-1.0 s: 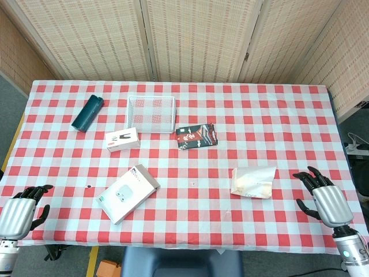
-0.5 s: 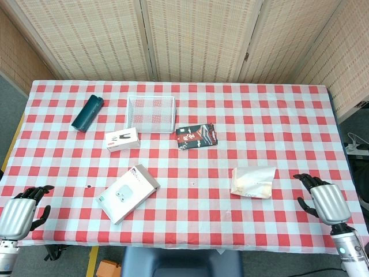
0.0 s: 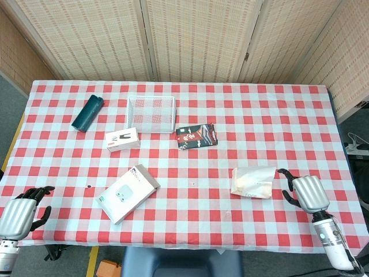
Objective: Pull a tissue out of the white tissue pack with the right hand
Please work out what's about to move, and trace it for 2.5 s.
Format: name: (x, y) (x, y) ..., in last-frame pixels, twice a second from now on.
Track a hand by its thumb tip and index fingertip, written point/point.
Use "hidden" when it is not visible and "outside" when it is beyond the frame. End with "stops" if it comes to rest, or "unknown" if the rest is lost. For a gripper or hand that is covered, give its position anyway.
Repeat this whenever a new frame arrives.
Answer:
white tissue pack: (251, 184) (251, 184) (251, 183) (251, 183) (259, 164) (261, 159)
white tissue: (255, 175) (255, 175) (255, 176) (254, 178) (257, 156) (272, 124)
right hand: (284, 191)/(278, 171) (267, 184)/(261, 164) (264, 179)/(260, 163) (264, 181)/(264, 174) (268, 158)/(270, 154) (284, 125)/(287, 121)

